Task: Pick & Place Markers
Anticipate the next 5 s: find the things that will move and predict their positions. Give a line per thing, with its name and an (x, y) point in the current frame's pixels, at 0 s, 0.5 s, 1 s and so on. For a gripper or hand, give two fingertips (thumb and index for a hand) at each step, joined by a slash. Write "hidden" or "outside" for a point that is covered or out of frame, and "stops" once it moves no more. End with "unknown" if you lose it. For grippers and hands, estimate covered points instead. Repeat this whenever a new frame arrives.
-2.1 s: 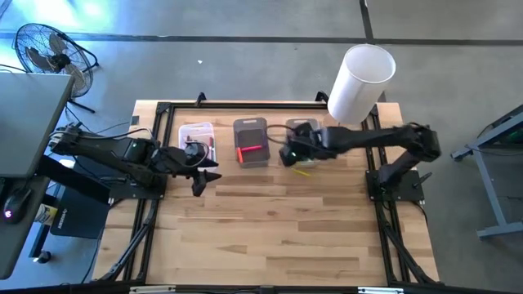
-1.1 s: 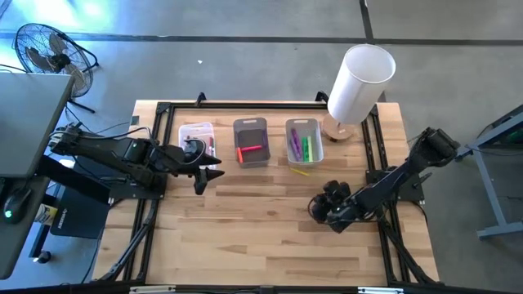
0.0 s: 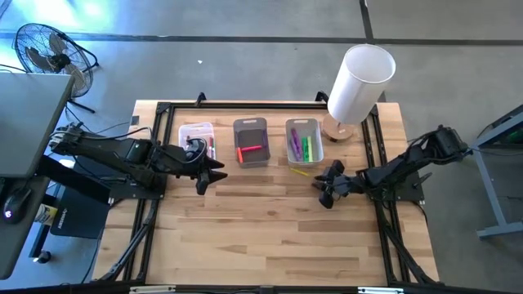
yellow marker: (301, 171) (301, 171) (300, 172) (297, 173) (293, 185) (278, 179) hidden hidden (257, 136) stops
robot's left gripper: (225, 166)/(228, 175) (225, 166)/(228, 175) (225, 166)/(228, 175) (225, 169)/(227, 178) (222, 171)/(225, 180) (218, 171)/(221, 181) (212, 170)/(216, 180) (205, 169)/(208, 180) (206, 175)/(206, 176) (204, 178)/(204, 178) (204, 182)/(204, 182)
robot's right gripper: (312, 186)/(314, 181) (311, 182)/(315, 173) (305, 182)/(309, 173) (300, 184)/(302, 178) (300, 191)/(300, 190) (287, 186)/(287, 185) (259, 147)/(260, 146) (252, 145)/(256, 141) (262, 160)/(262, 160) (273, 168)/(273, 168) (278, 165)/(278, 165)

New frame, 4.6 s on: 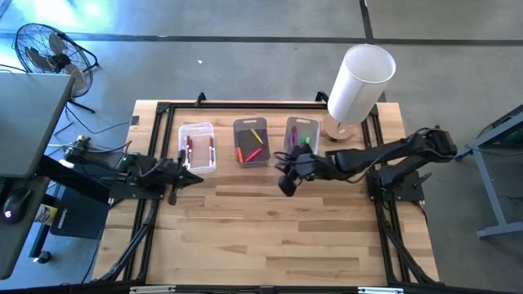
robot's right gripper: (275, 167)/(275, 167) (278, 164)/(278, 164) (279, 162)/(279, 162) (293, 171)/(293, 171) (309, 182)/(309, 182) (325, 176)/(325, 176) (329, 175)/(329, 175) stops

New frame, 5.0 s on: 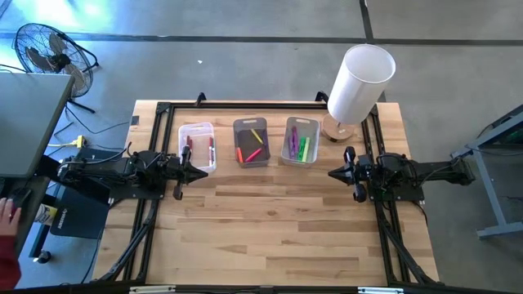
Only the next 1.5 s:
human hand: (0, 212)/(4, 198) (0, 204)/(8, 194) (1, 204)/(12, 193) (1, 205)/(14, 193)

